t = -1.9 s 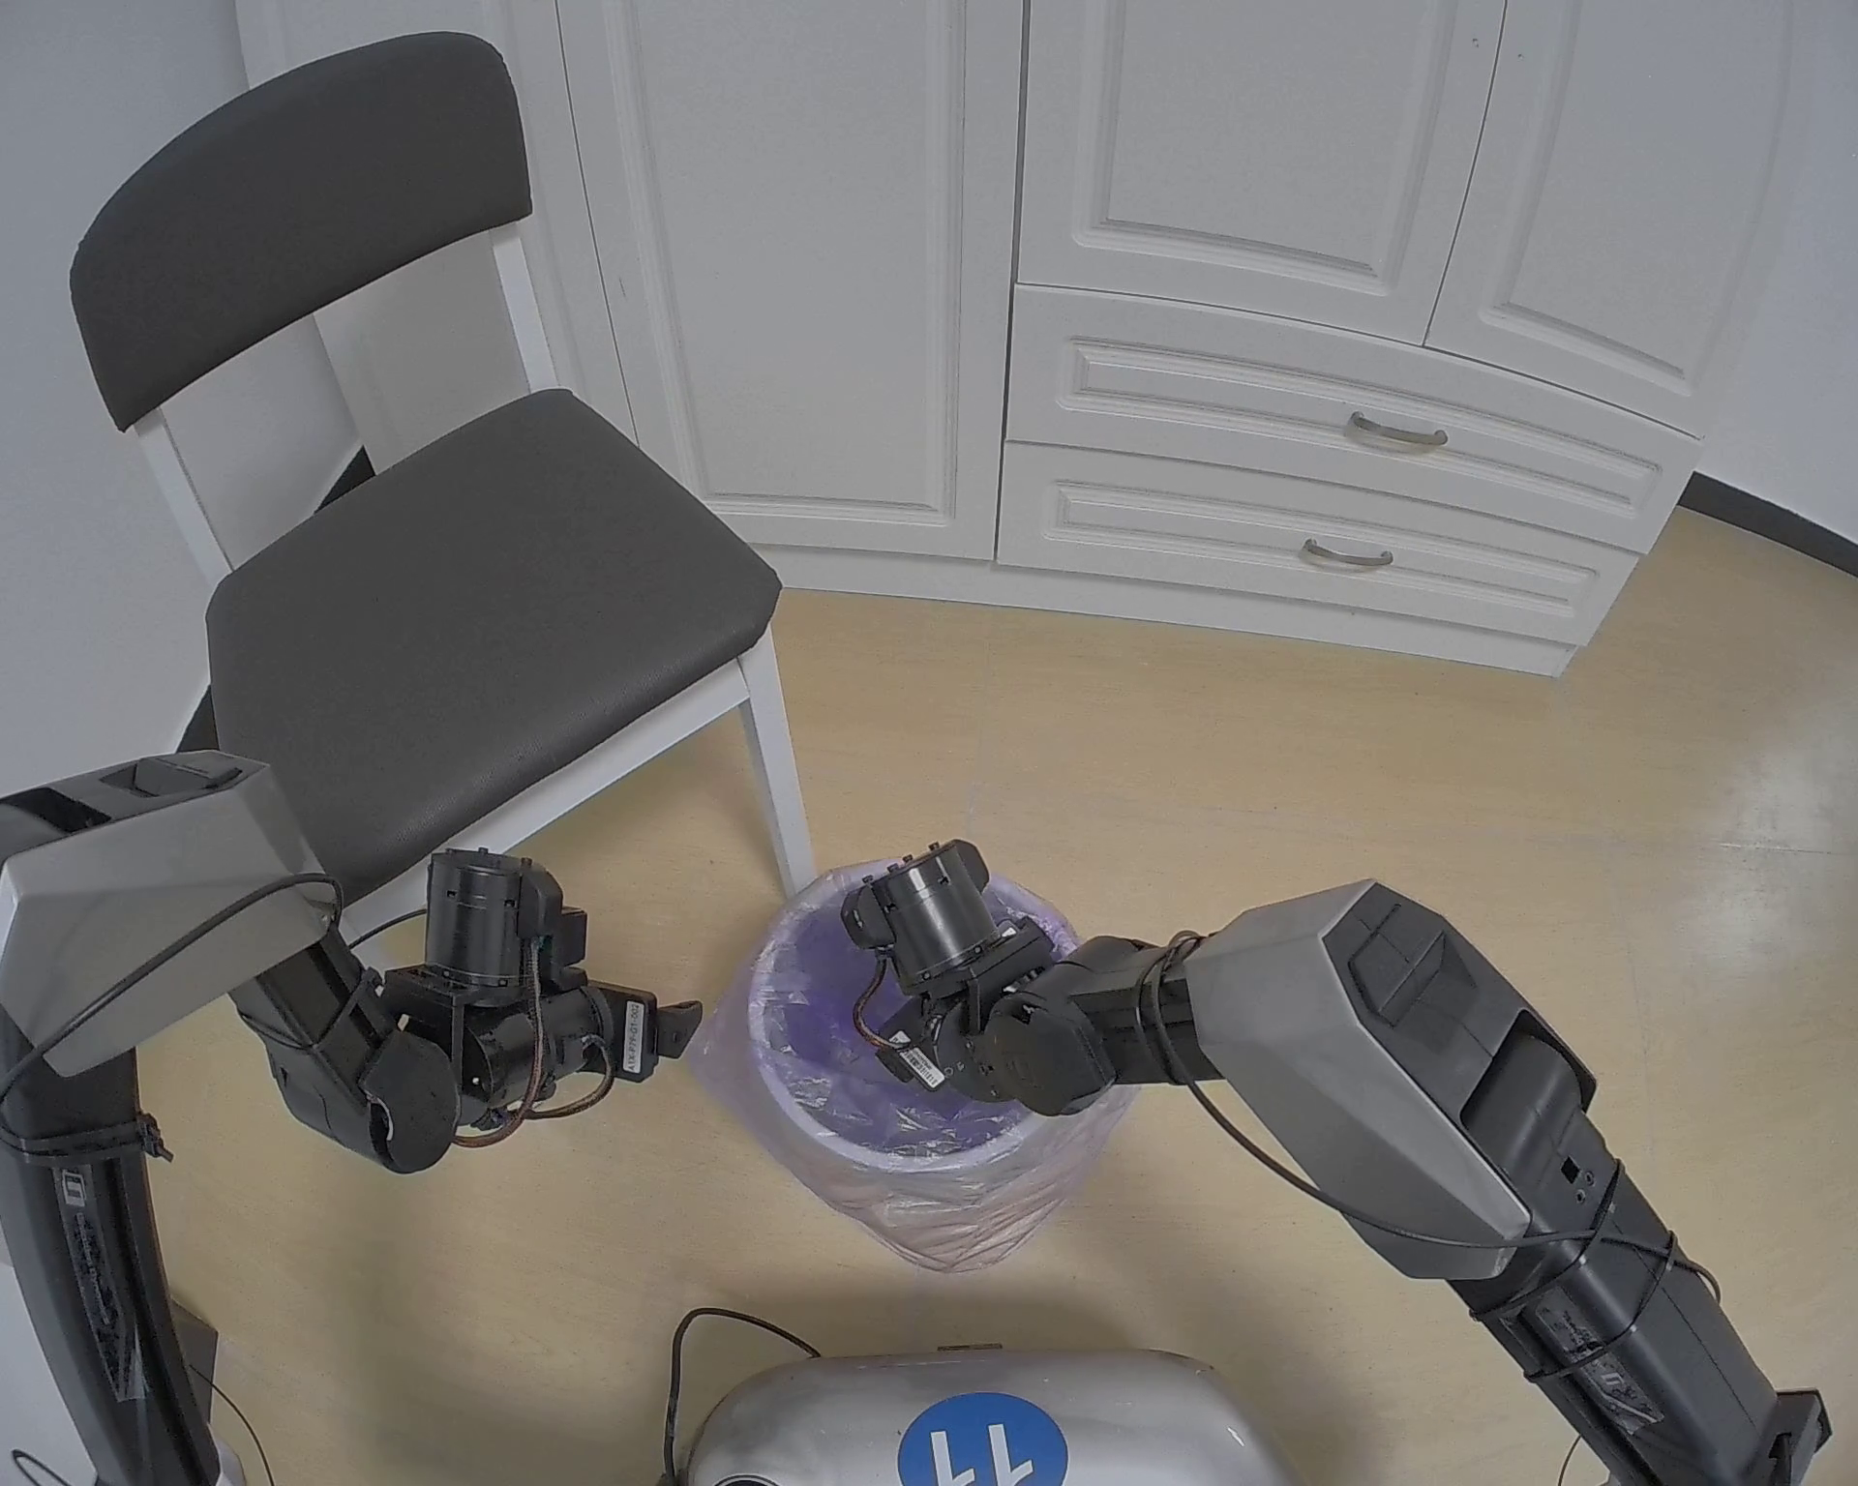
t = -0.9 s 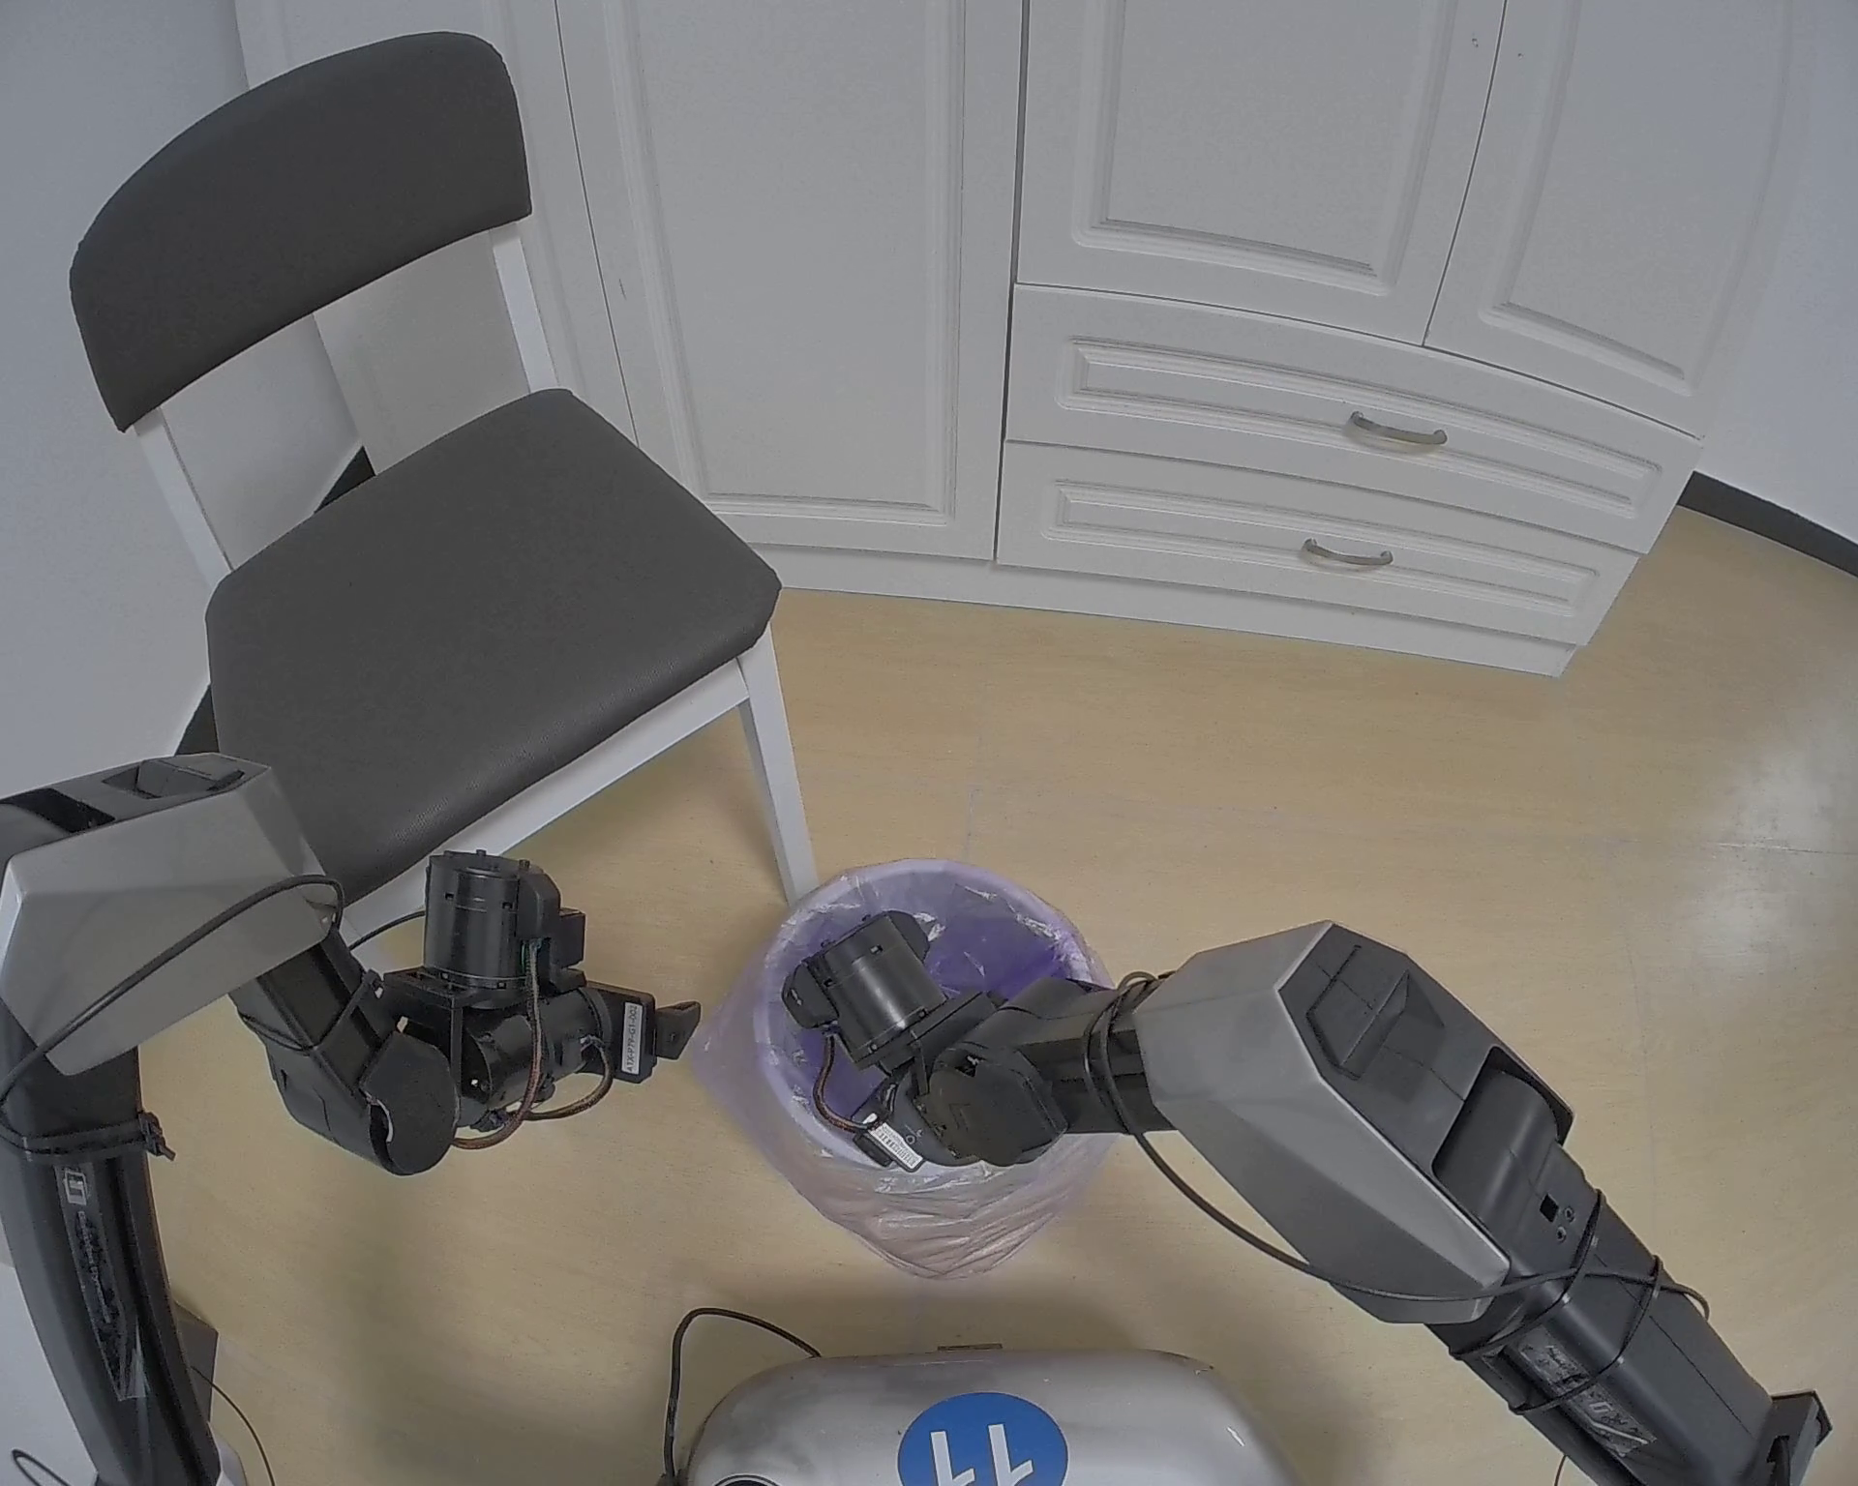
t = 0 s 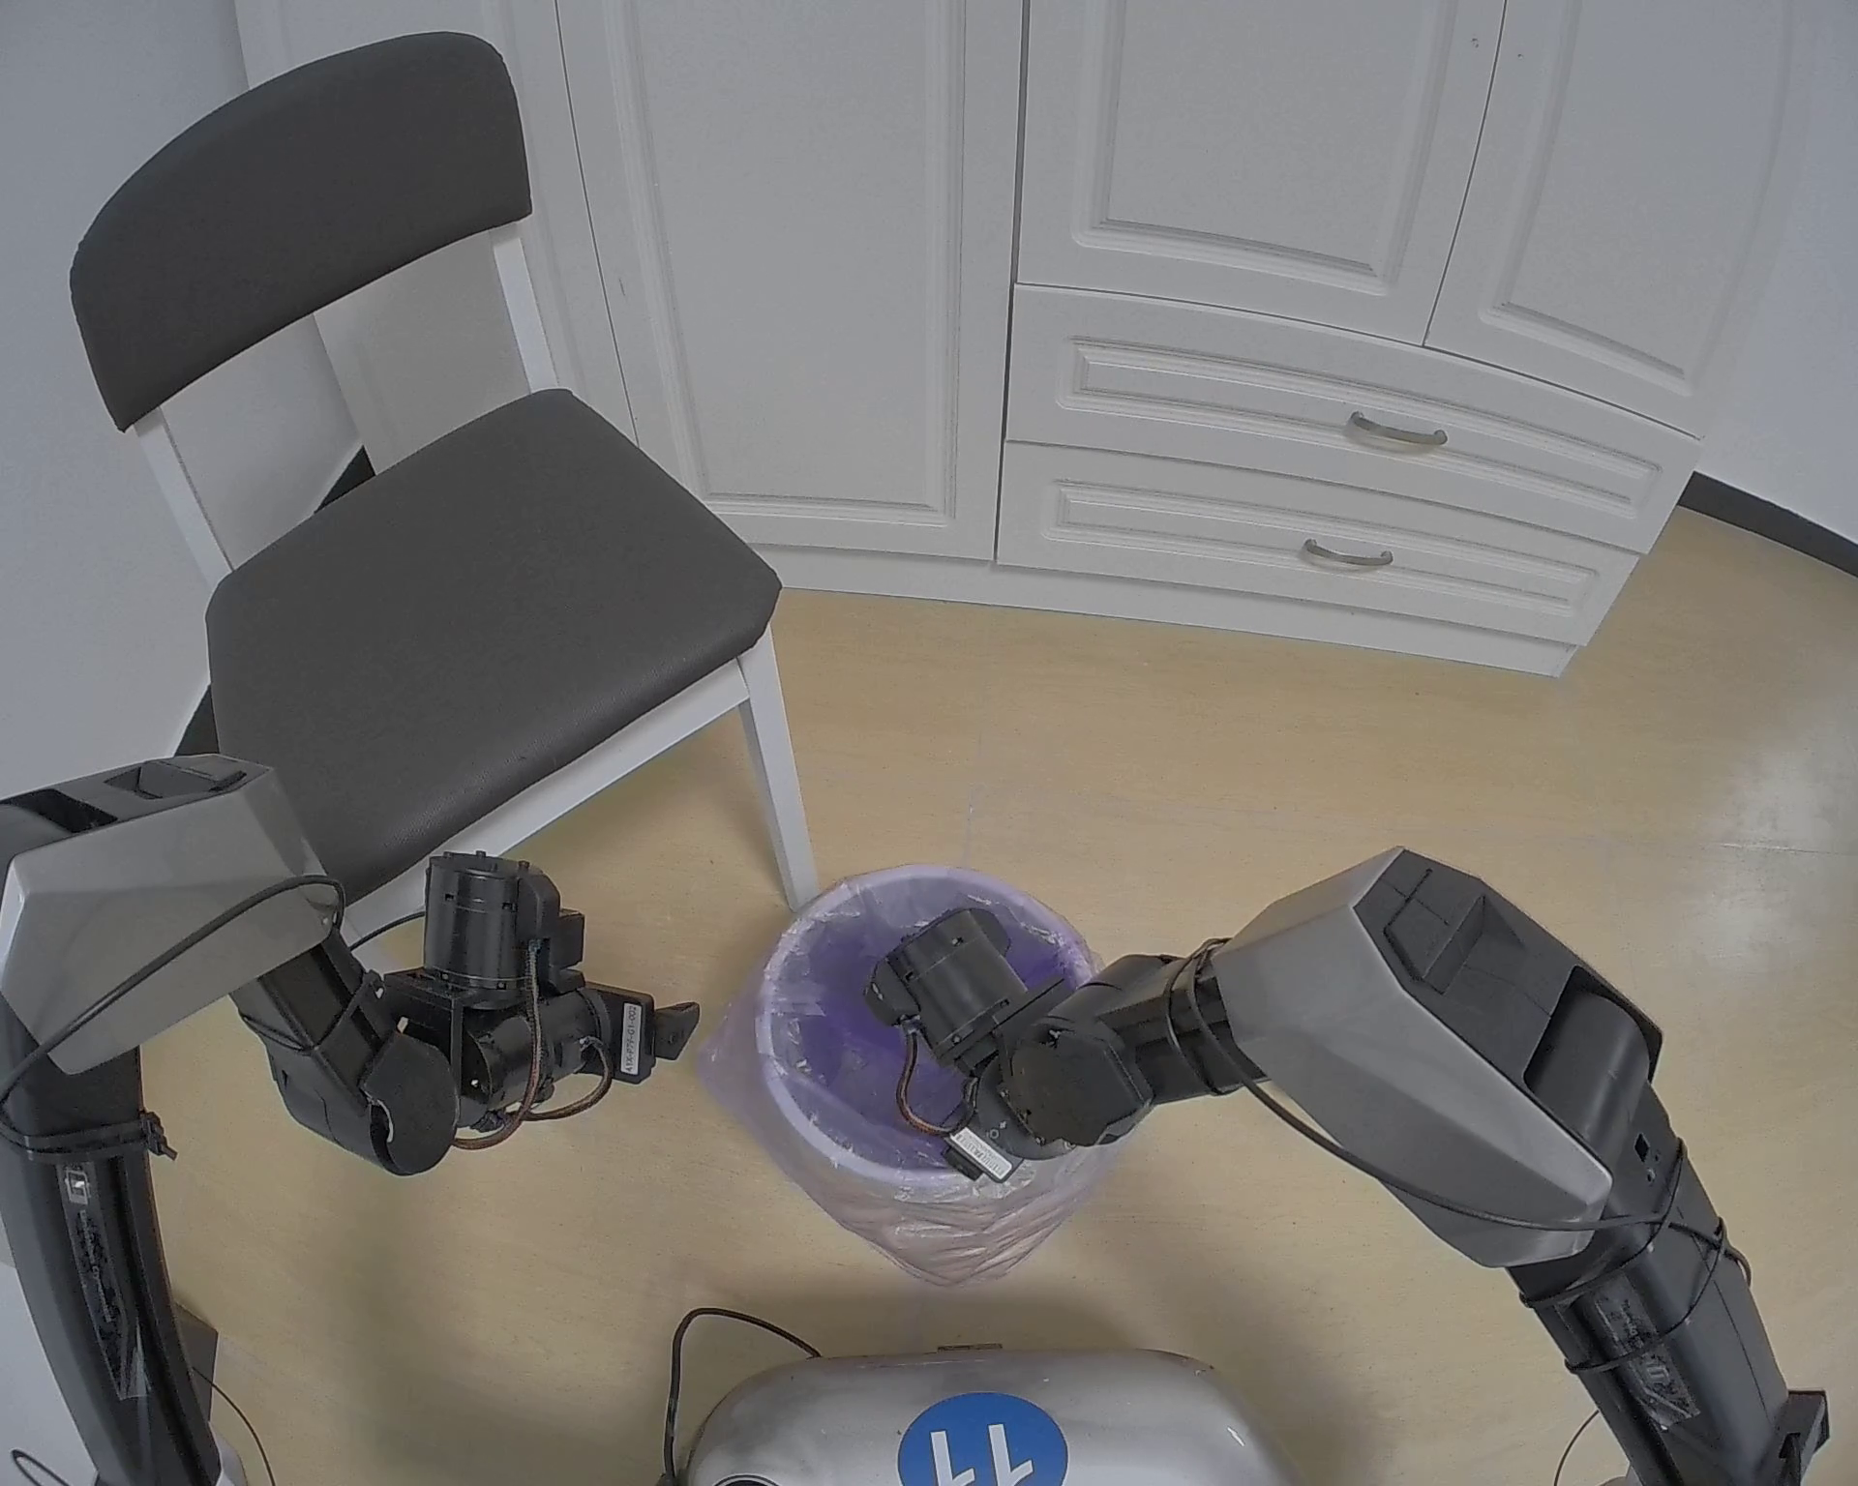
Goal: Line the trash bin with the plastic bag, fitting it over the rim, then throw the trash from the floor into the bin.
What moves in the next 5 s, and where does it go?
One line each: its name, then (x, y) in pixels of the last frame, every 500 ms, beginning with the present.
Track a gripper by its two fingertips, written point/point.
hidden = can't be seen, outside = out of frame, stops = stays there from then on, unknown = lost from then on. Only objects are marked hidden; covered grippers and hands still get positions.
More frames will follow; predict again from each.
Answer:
robot's left gripper: (560, 982)/(687, 1008) (561, 982)/(687, 1008) (559, 980)/(686, 1006) (555, 977)/(682, 1002) (555, 977)/(681, 1002) (556, 982)/(682, 1008) (559, 979)/(685, 1004) (564, 995)/(688, 1021) (565, 1011)/(686, 1040) (590, 1009)/(704, 1040) (609, 949)/(711, 993)
robot's right gripper: (977, 1137)/(1066, 1032) (900, 1075)/(1000, 975) (812, 1096)/(912, 1000) (818, 1060)/(921, 967) (902, 953)/(1009, 872) (931, 910)/(1036, 836) (914, 896)/(1021, 821) (907, 901)/(1015, 822) (914, 942)/(1028, 855) (1017, 901)/(1152, 822) (1174, 886)/(1312, 841)

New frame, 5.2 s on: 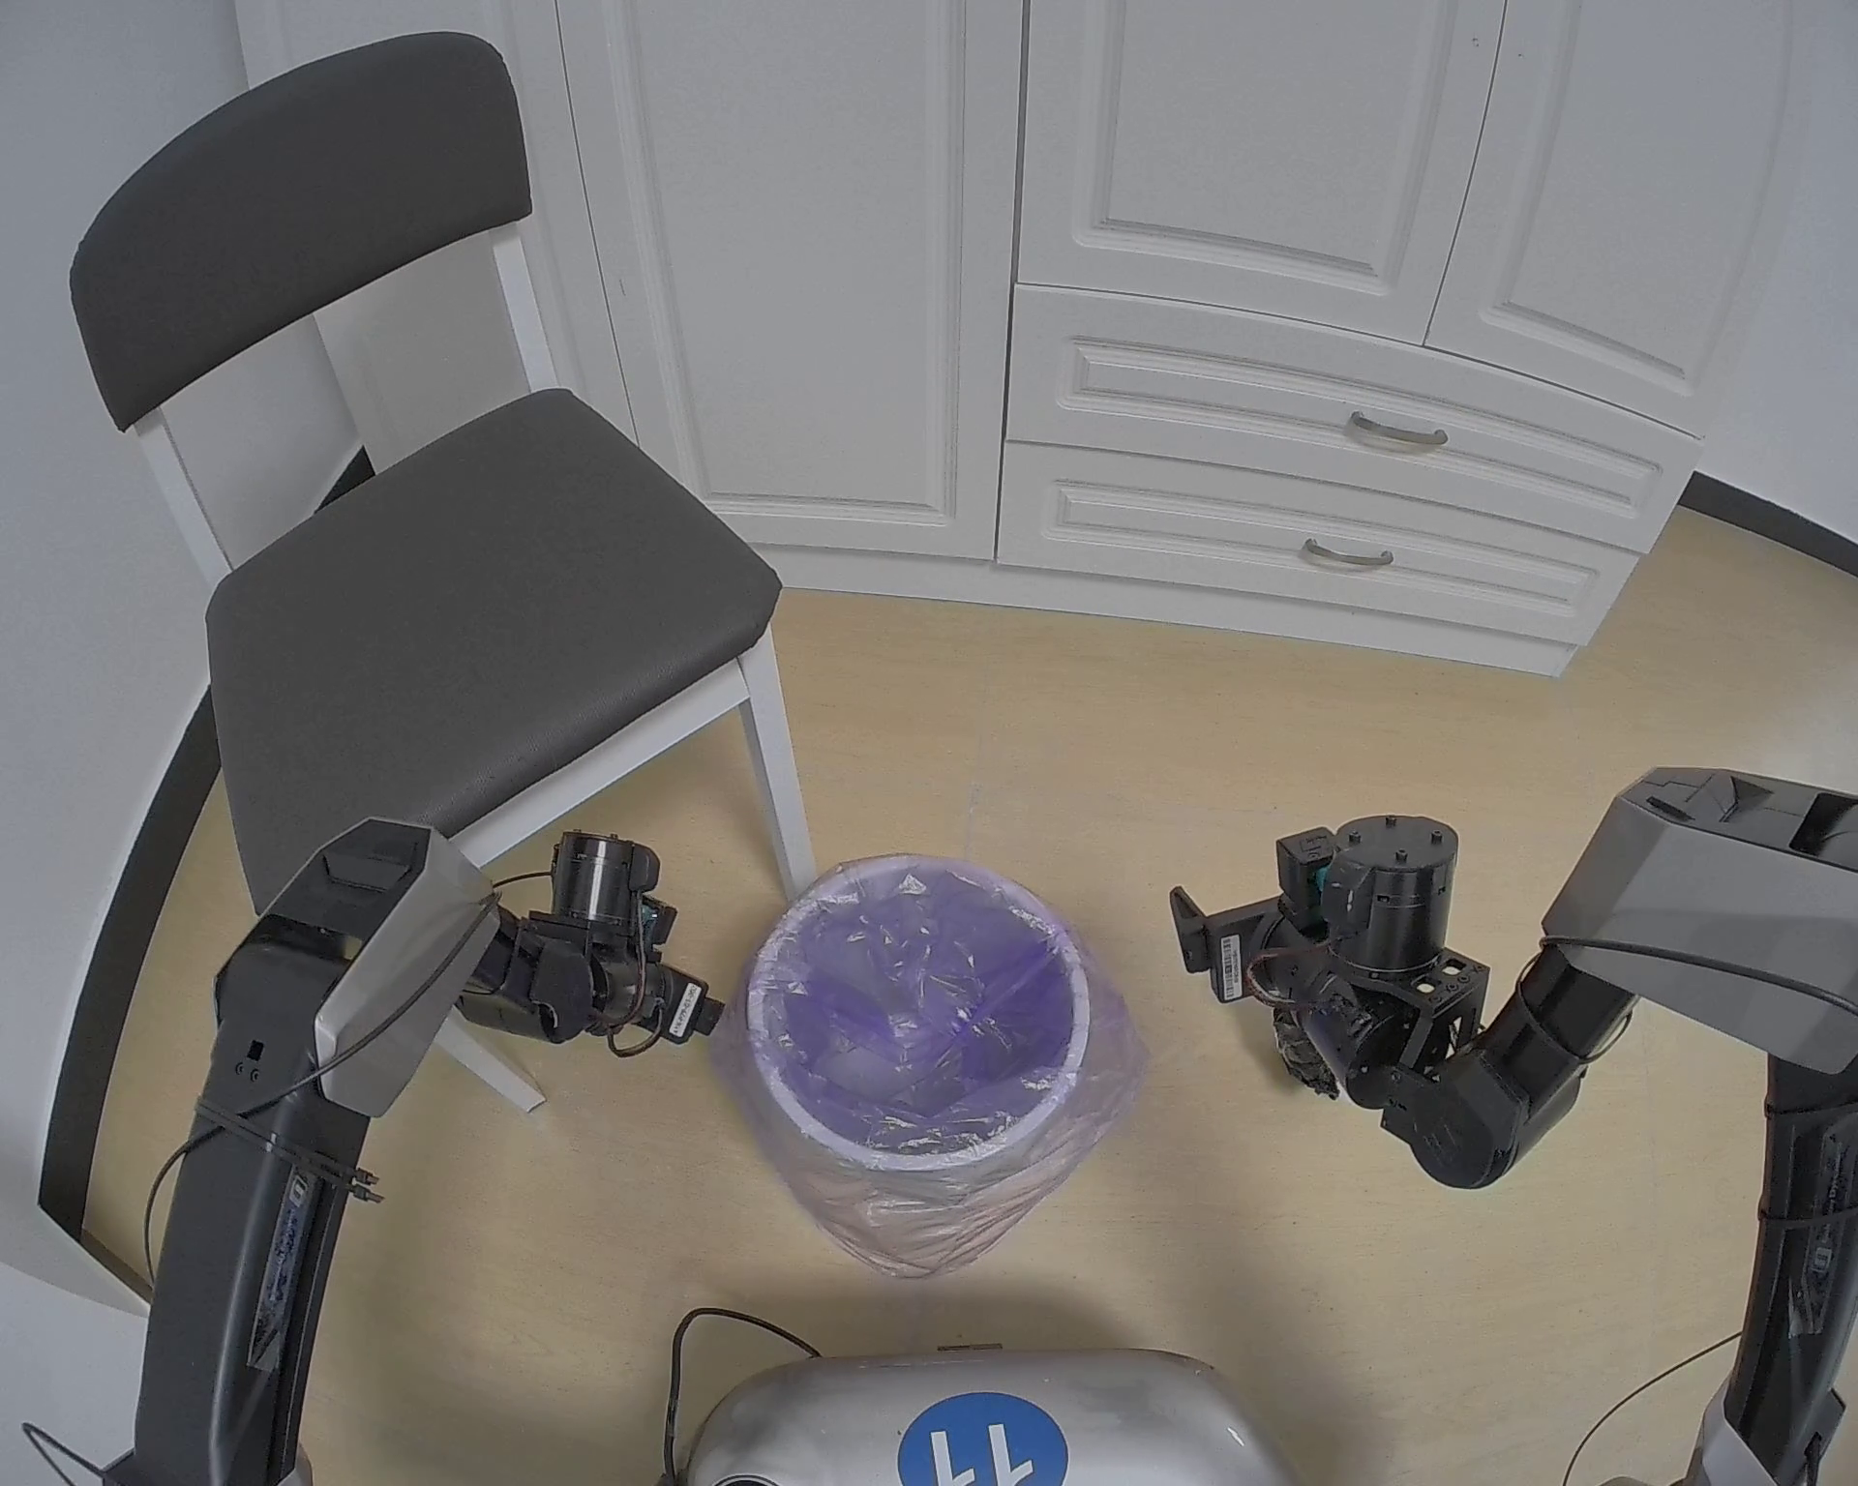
robot's left gripper: (616, 958)/(713, 1004) (706, 979)/(799, 1031) (657, 977)/(753, 1025) (608, 1027)/(711, 1080) (517, 1021)/(637, 1070) (448, 1045)/(569, 1080) (458, 1017)/(584, 1055) (463, 1005)/(593, 1039) (486, 997)/(620, 1028) (538, 1015)/(672, 1055) (554, 968)/(697, 1020)
robot's right gripper: (1185, 894)/(1320, 856) (1215, 895)/(1342, 861) (1230, 899)/(1351, 868) (1227, 924)/(1345, 892) (1158, 996)/(1267, 963) (1119, 1006)/(1220, 976) (1091, 1011)/(1187, 980) (1093, 1034)/(1188, 1004) (1149, 1027)/(1249, 998) (1240, 970)/(1358, 939) (1344, 925)/(1473, 880)

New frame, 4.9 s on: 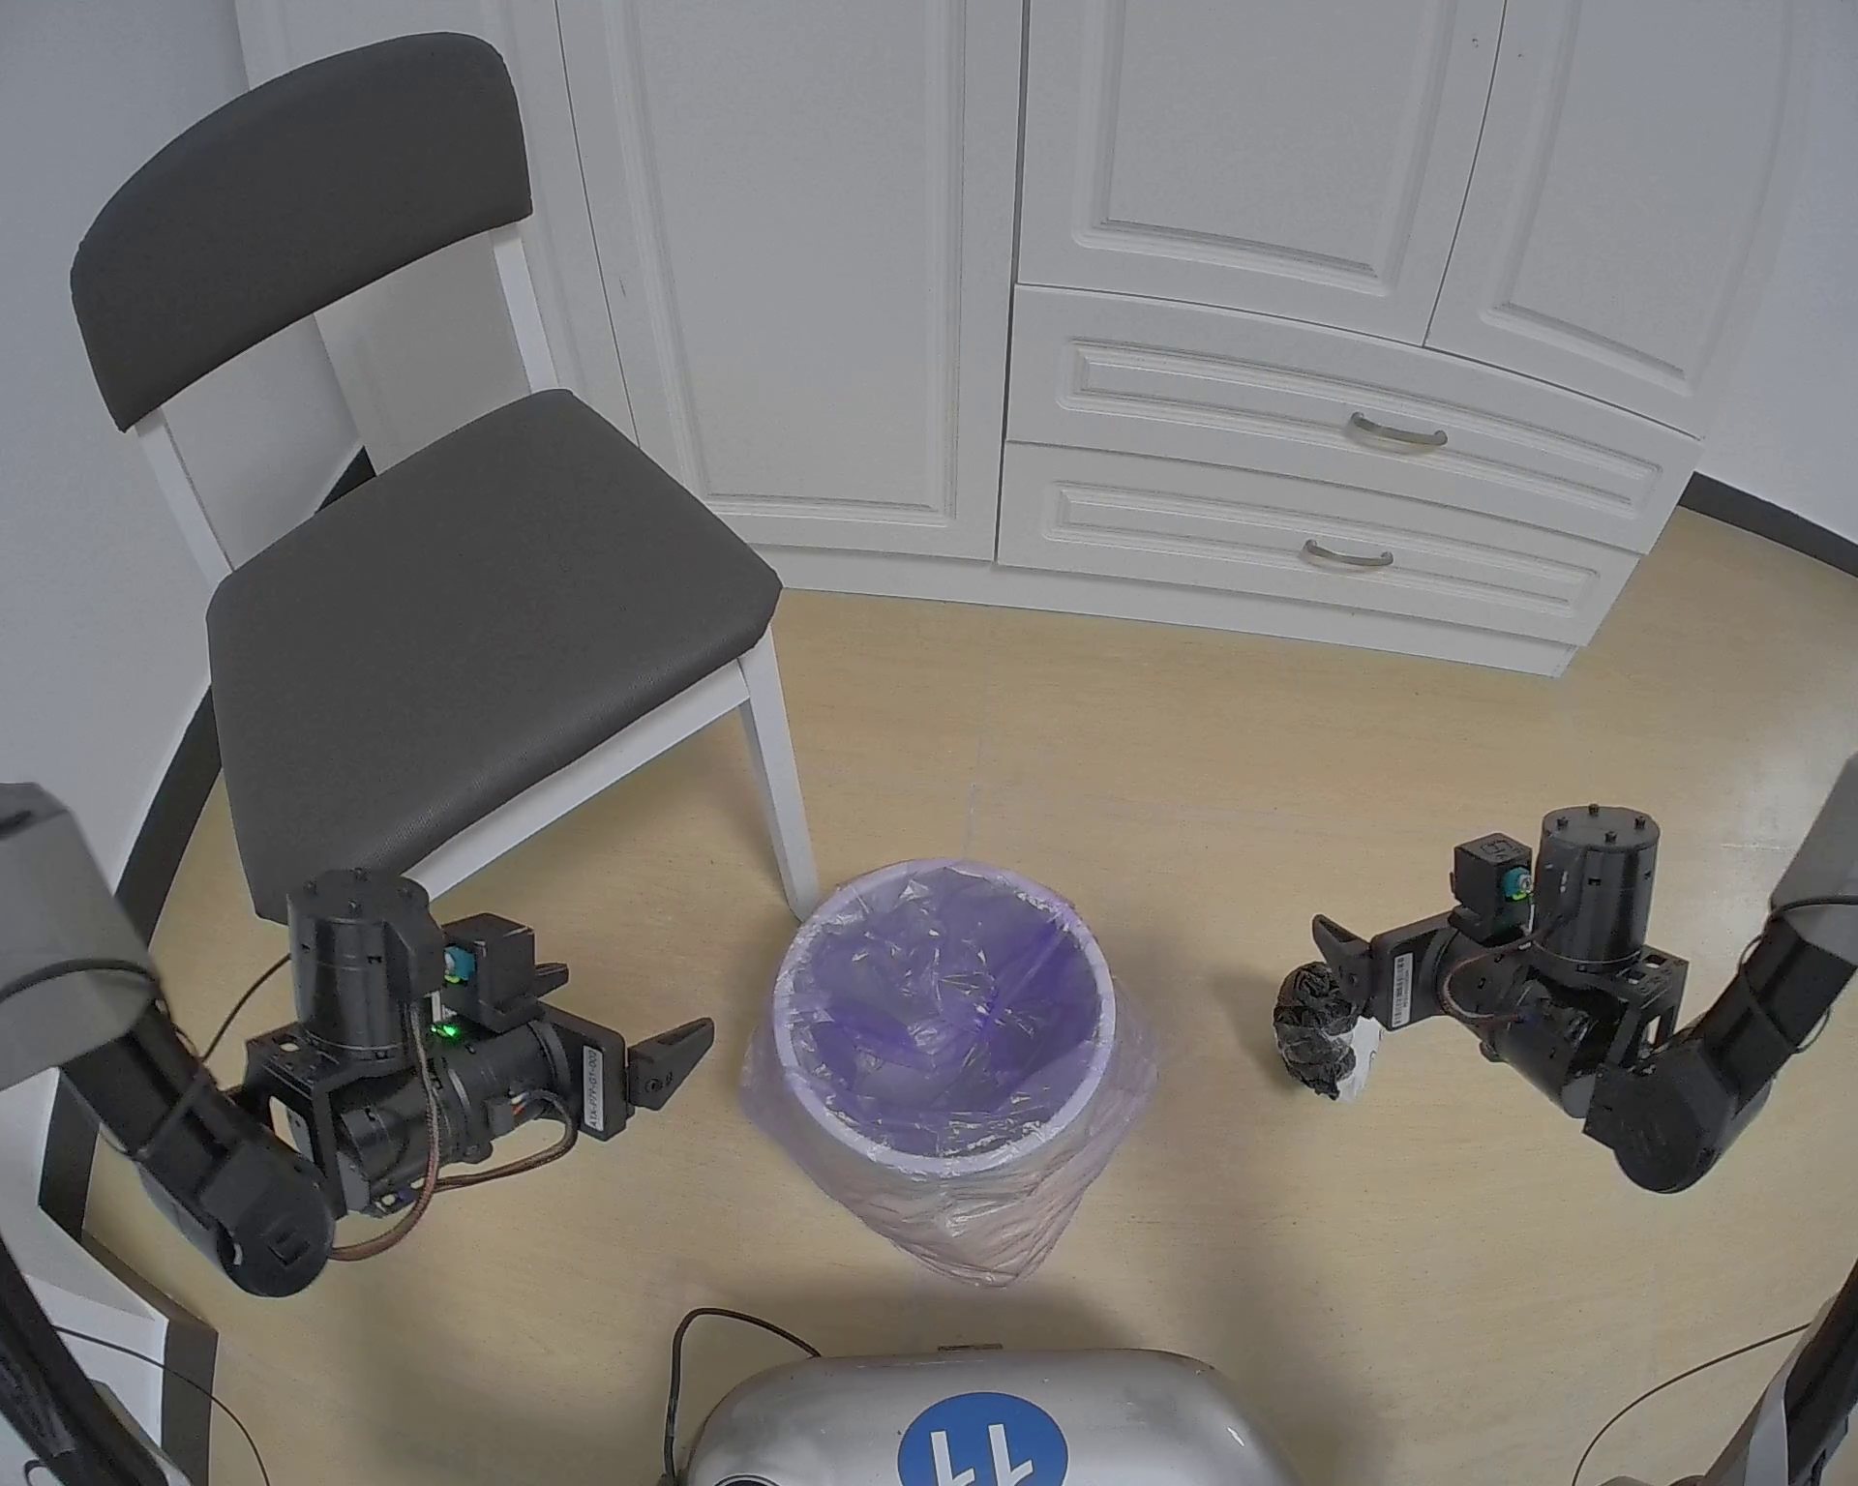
robot's left gripper: (562, 972)/(702, 1021) (485, 908)/(642, 970) (413, 874)/(570, 945) (400, 869)/(556, 941) (400, 870)/(557, 944) (401, 872)/(558, 946) (404, 875)/(561, 950) (411, 885)/(567, 961) stops
robot's right gripper: (1326, 922)/(1455, 881) (1445, 1010)/(1571, 945) (1466, 958)/(1577, 927) (1381, 955)/(1484, 958) (1327, 956)/(1427, 970) (1309, 960)/(1403, 984) (1298, 963)/(1393, 988) (1292, 973)/(1392, 985) (1297, 973)/(1398, 980) (1303, 992)/(1404, 995) (1299, 989)/(1400, 992)

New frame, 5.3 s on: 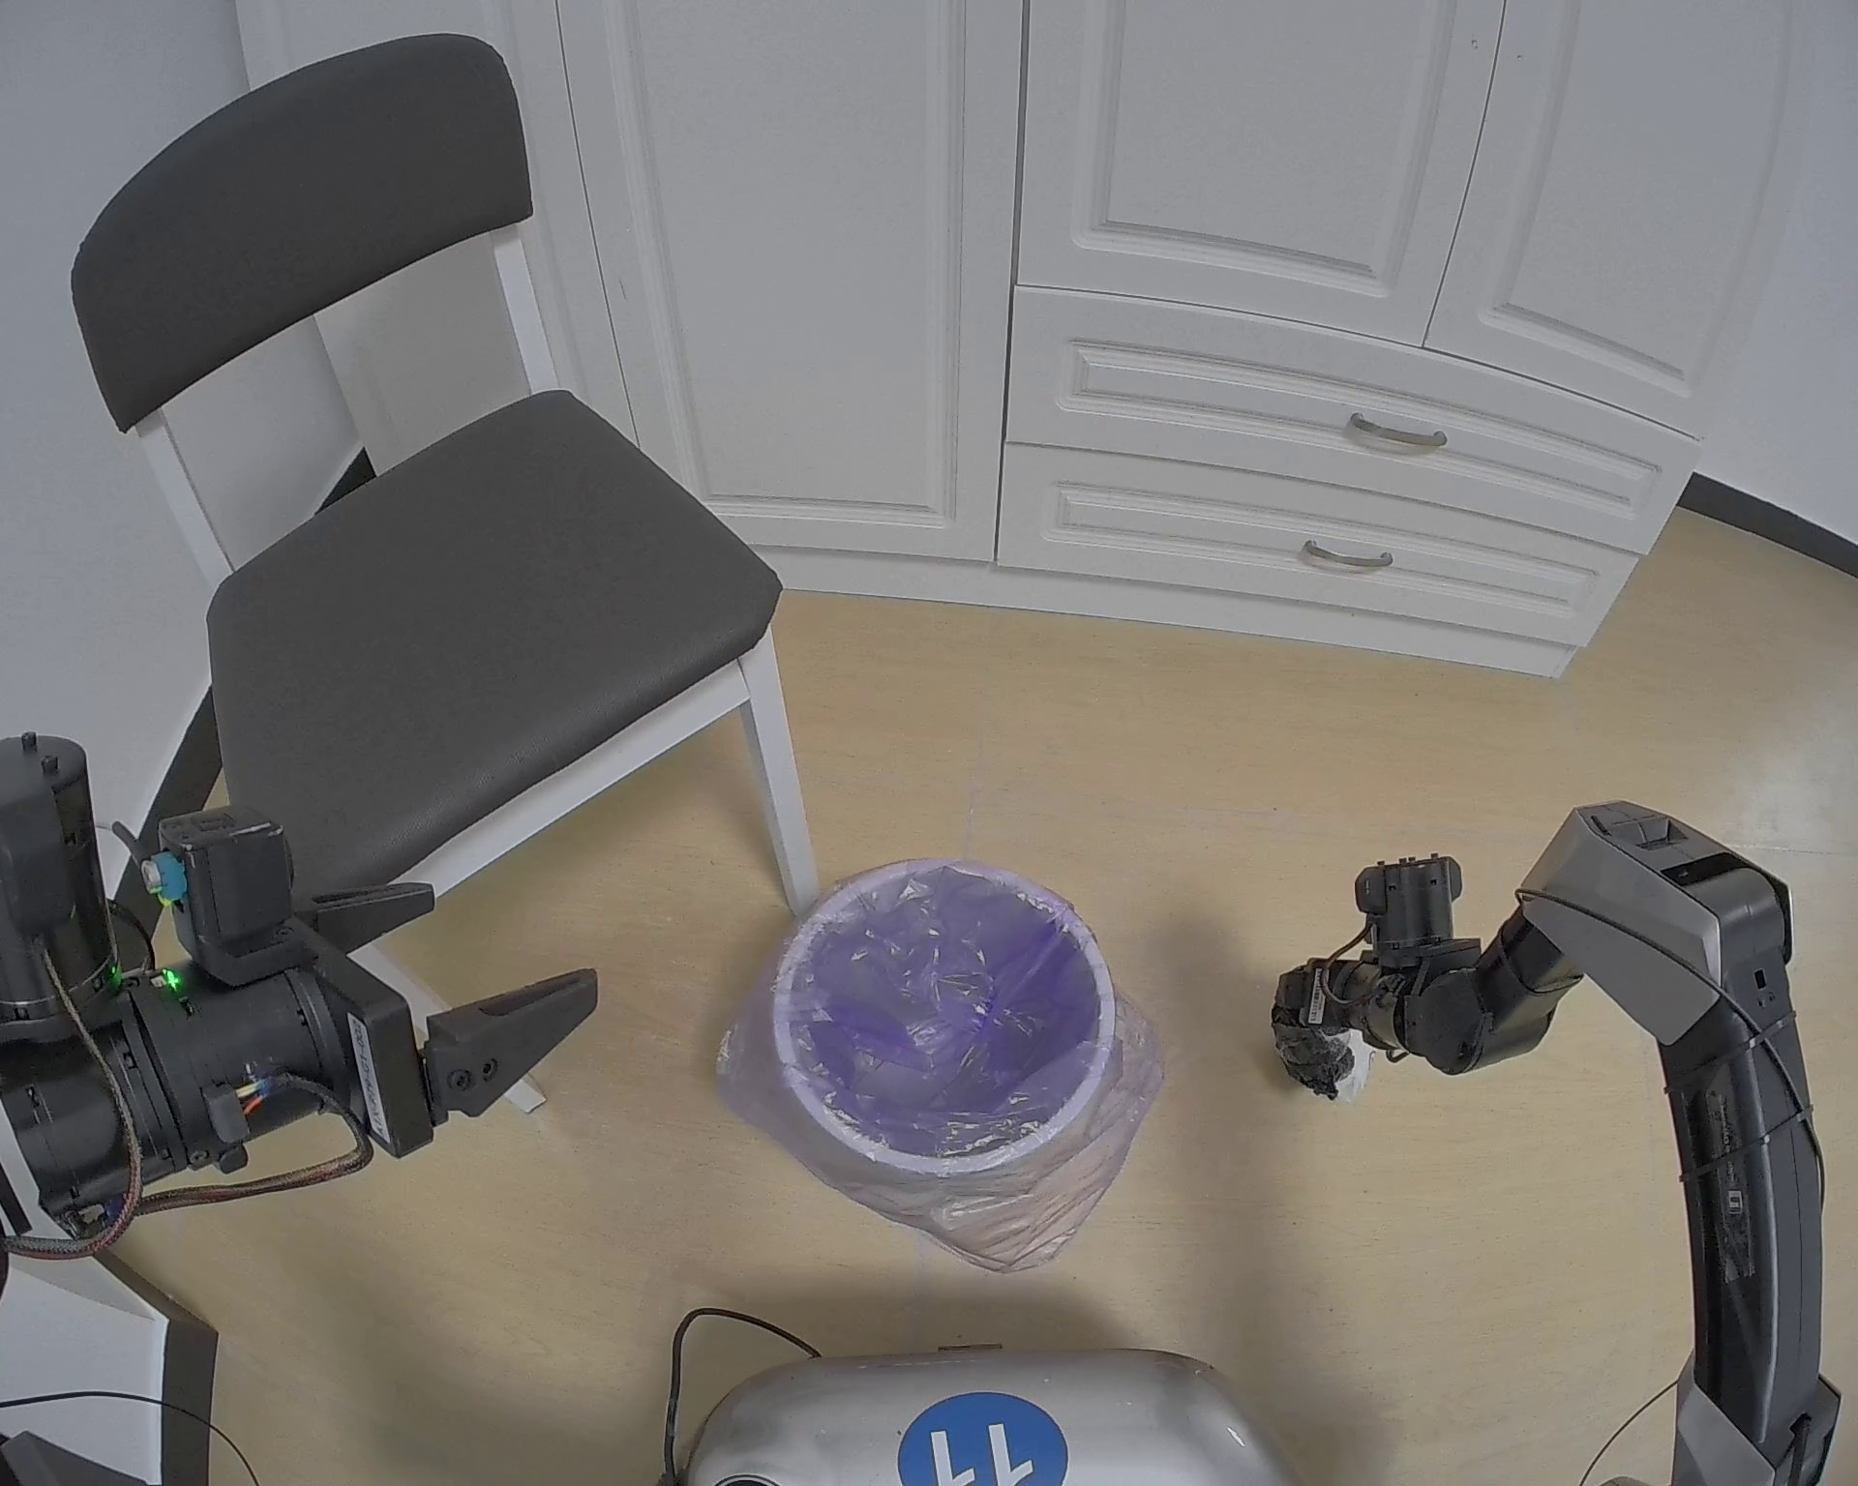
crumpled black and white trash: (1330, 1030) (1329, 1030) (1325, 1032) (1324, 1033) (1351, 1004) (1355, 980) (1323, 964) (1251, 966) (1121, 992) (990, 1019) (958, 994)
robot's left gripper: (427, 898)/(584, 977) (431, 902)/(589, 981) (432, 902)/(589, 982) (429, 906)/(586, 986) (424, 903)/(582, 984) (391, 884)/(549, 986) (290, 835)/(446, 984) (228, 802)/(379, 960) (94, 717)/(245, 845) outside/(113, 767) outside/(88, 750)
robot's right gripper: (1290, 983)/(1391, 987) (1289, 988)/(1389, 991) (1335, 999)/(1351, 1000) (1344, 1015)/(1349, 1015) (1368, 1012)/(1374, 1010) (1452, 903)/(1459, 899) (1427, 931)/(1433, 926) (1298, 957)/(1305, 950) (1098, 982)/(1107, 976) (1024, 978)/(1033, 974) (1000, 981)/(1008, 976)

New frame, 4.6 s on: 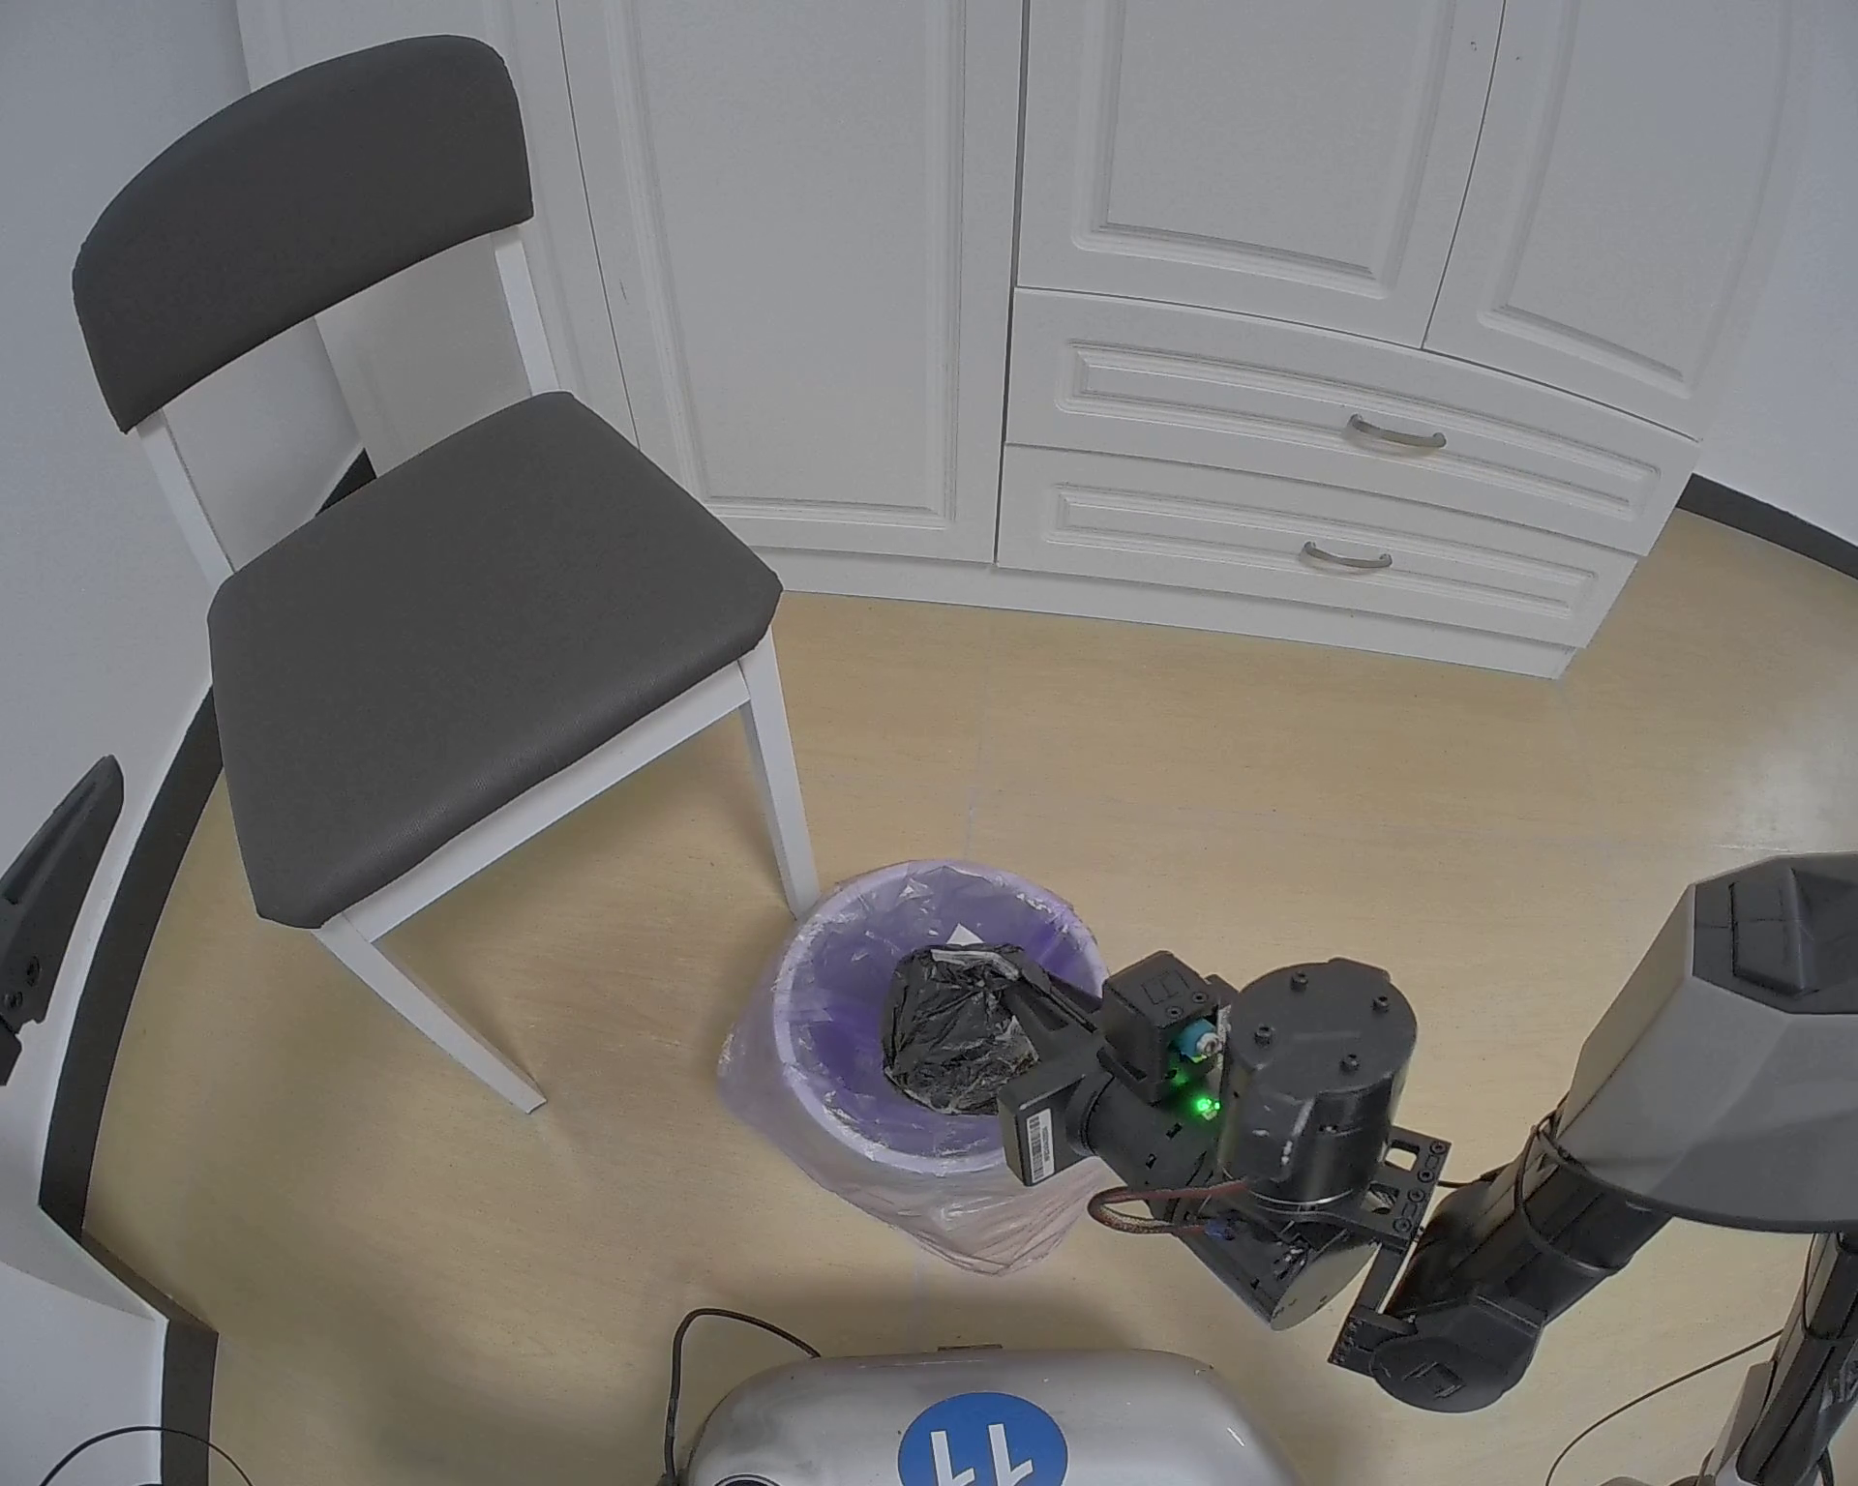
crumpled black and white trash: (964, 1025) (957, 986) (952, 964) (948, 968) (921, 979) (925, 1012) (936, 1047) (940, 1048) (949, 1048) (949, 1059) (957, 1068)
robot's left gripper: outside/(105, 762) outside/(85, 748) outside/(79, 751) outside/(93, 766) outside/(125, 783) outside/(121, 788) outside/(116, 785) outside/(117, 789) outside/(118, 792) stops
robot's right gripper: (1017, 983)/(1026, 979) (996, 971)/(1005, 966) (1001, 929)/(1009, 924) (985, 908)/(993, 907) (938, 900)/(946, 903) (955, 928)/(962, 931) (962, 1030)/(970, 1031) (966, 998)/(974, 1001) (943, 929)/(949, 933) (999, 1058)/(1007, 1059) (905, 1023)/(911, 1026)

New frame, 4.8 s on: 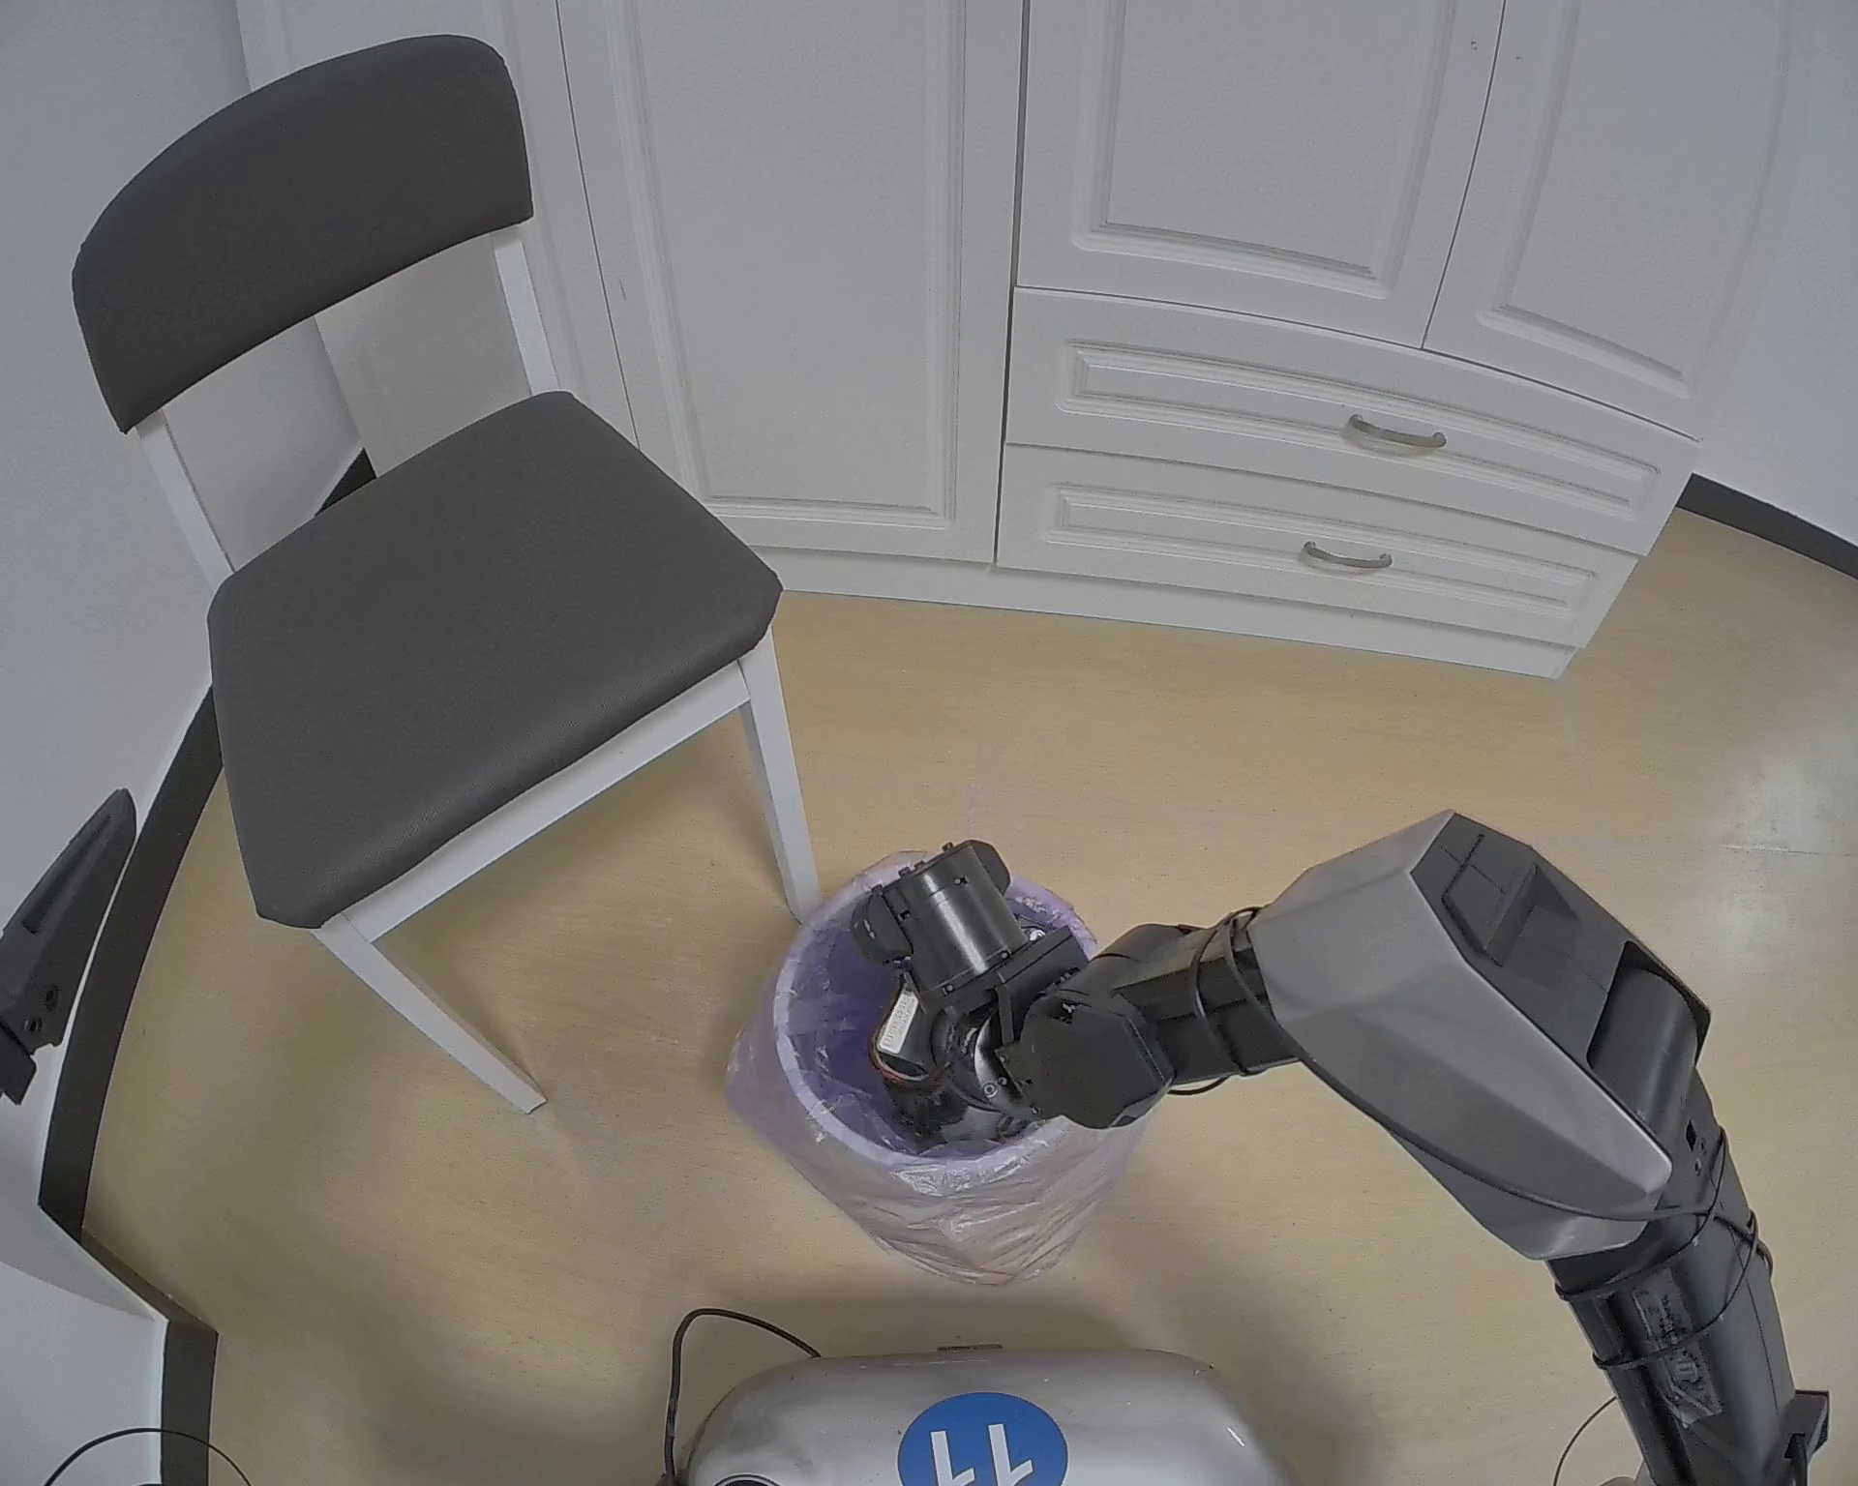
crumpled black and white trash: (946, 1071) (972, 1063) (989, 1057) (968, 1061) (946, 1065) stops
robot's left gripper: outside/(118, 795) outside/(129, 814) outside/(129, 816) outside/(132, 820) outside/(136, 824) outside/(138, 828) outside/(135, 825) outside/(124, 821) (1, 719)/(152, 856) (34, 742)/(189, 882) (63, 765)/(220, 904)
robot's right gripper: (946, 1028)/(953, 1030) (968, 1010)/(975, 1012) (1037, 1011)/(1044, 1012) (946, 1004)/(952, 1007) (952, 1028)/(958, 1031) (950, 1034)/(958, 1038) (901, 993)/(1025, 1050) (908, 970)/(1042, 1022) (944, 1006)/(1091, 1032) (1020, 1005)/(1174, 985) (1168, 844)/(1318, 788)

